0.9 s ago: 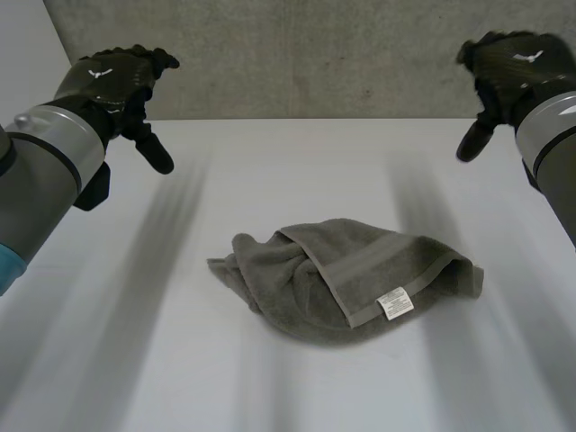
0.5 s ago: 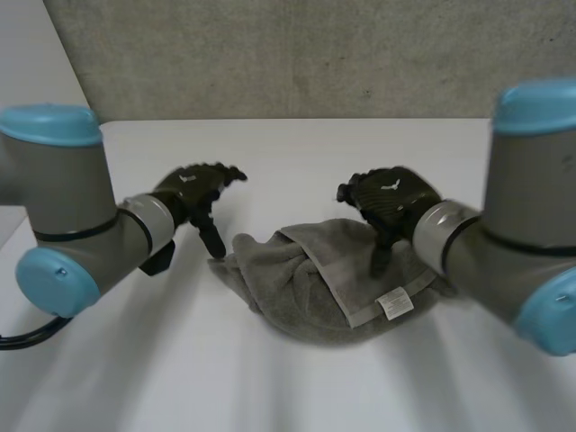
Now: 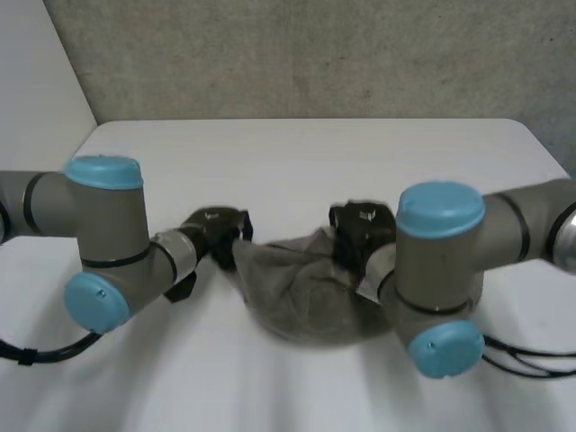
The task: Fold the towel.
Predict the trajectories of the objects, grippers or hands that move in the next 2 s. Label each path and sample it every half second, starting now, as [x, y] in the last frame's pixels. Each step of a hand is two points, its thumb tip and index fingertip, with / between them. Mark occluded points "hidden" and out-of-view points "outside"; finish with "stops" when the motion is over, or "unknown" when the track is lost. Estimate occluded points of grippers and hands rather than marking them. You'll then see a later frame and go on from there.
gray terry towel: [344, 283] [284, 95] [269, 254] [278, 259] [279, 262]
left five-fingered robot hand: [229, 266]/[247, 239] [159, 49]/[170, 18] [192, 276]/[205, 253] [190, 293]/[219, 248] [196, 288]/[237, 214]
right five-fingered robot hand: [346, 272]/[337, 246] [396, 56]/[383, 23] [392, 273]/[367, 254] [432, 291]/[407, 262] [436, 323]/[403, 267]

